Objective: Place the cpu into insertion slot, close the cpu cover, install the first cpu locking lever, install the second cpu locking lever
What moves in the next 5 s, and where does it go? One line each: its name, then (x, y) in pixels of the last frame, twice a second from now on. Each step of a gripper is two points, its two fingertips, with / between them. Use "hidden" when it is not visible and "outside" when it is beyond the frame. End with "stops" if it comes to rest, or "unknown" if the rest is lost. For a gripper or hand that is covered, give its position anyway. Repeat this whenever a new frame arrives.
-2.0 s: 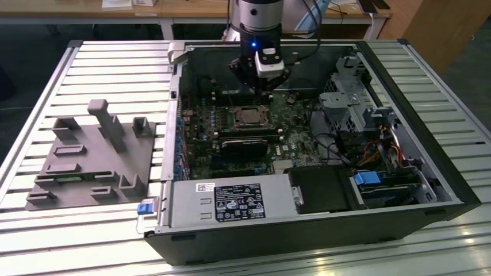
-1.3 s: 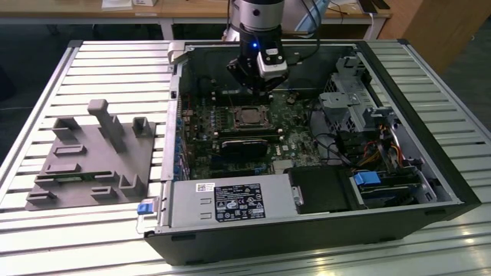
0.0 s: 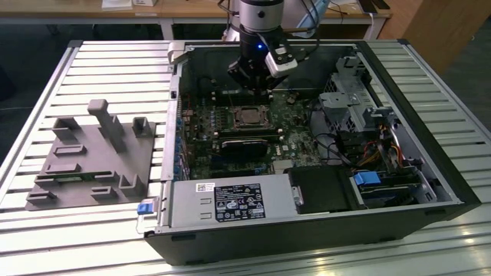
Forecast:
gripper: (257, 107)/(257, 107) (257, 107)/(257, 107) (252, 107)/(252, 107) (248, 107)/(248, 107) (245, 108)/(244, 108) (240, 109)/(240, 109) (237, 109)/(237, 109) (236, 109)/(235, 109) (234, 109)/(234, 109) (232, 109)/(231, 109) (230, 109)/(230, 109)

